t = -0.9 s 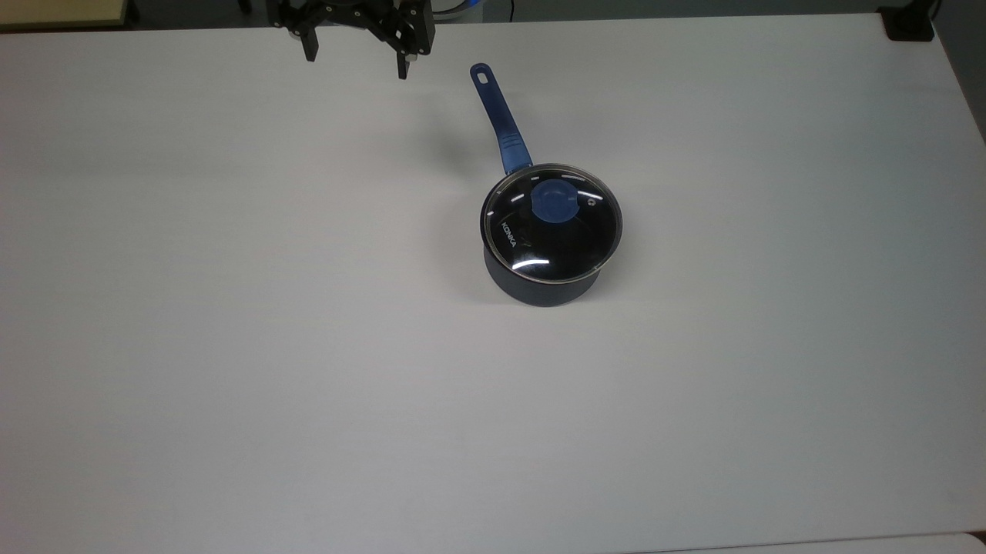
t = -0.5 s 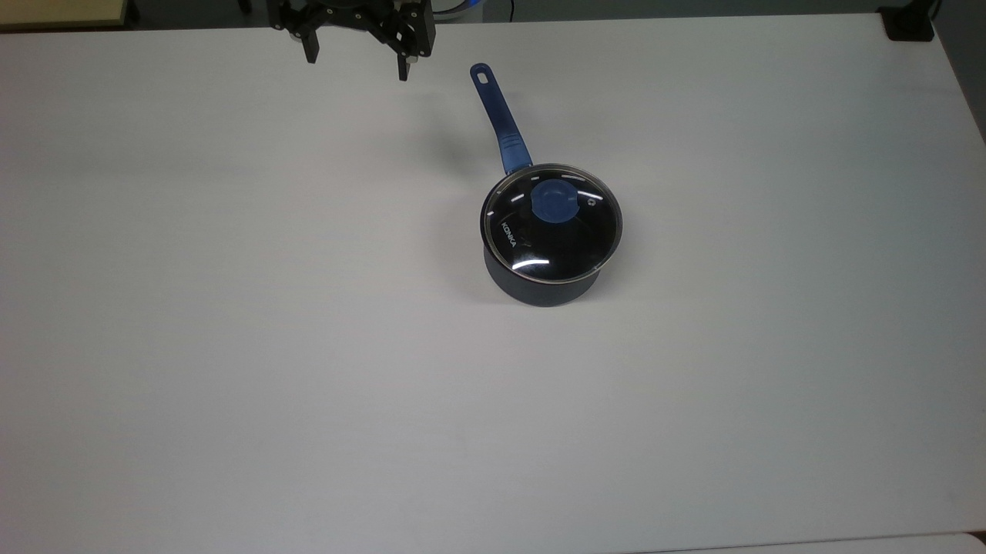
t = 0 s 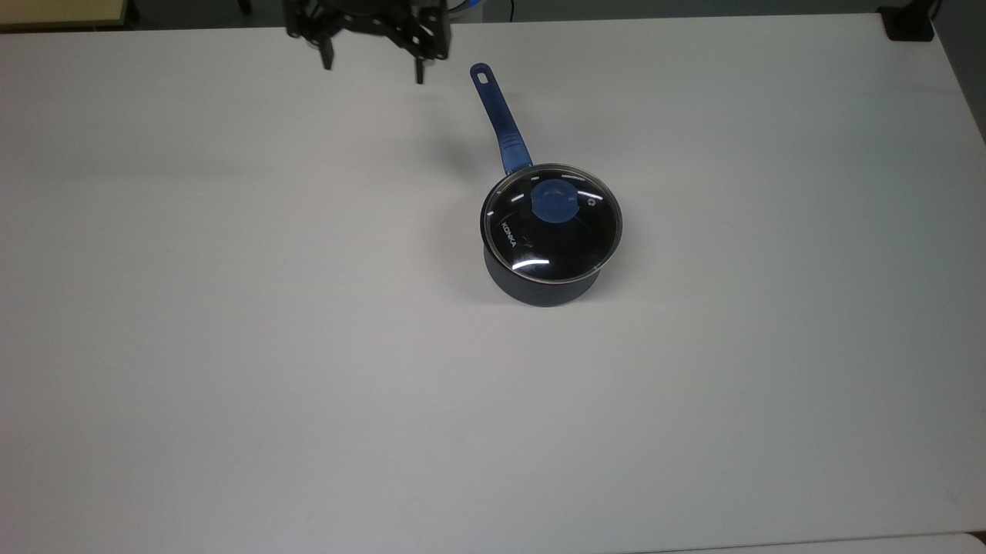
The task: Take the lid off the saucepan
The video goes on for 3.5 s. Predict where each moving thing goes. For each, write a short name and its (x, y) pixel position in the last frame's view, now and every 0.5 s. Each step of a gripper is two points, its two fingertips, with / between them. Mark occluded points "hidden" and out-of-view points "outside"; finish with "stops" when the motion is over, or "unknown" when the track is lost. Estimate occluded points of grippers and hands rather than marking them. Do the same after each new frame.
glass lid with blue knob: (552, 222) (552, 222) (552, 222) (552, 222) (555, 223) (522, 208) (396, 209) (371, 234)
gripper: (335, 66)/(419, 78) (457, 122)/(536, 119) (512, 198)/(584, 190) (529, 202)/(592, 194) (537, 208)/(582, 202) (502, 190)/(550, 185) (373, 193)/(419, 190) (350, 220)/(392, 218)

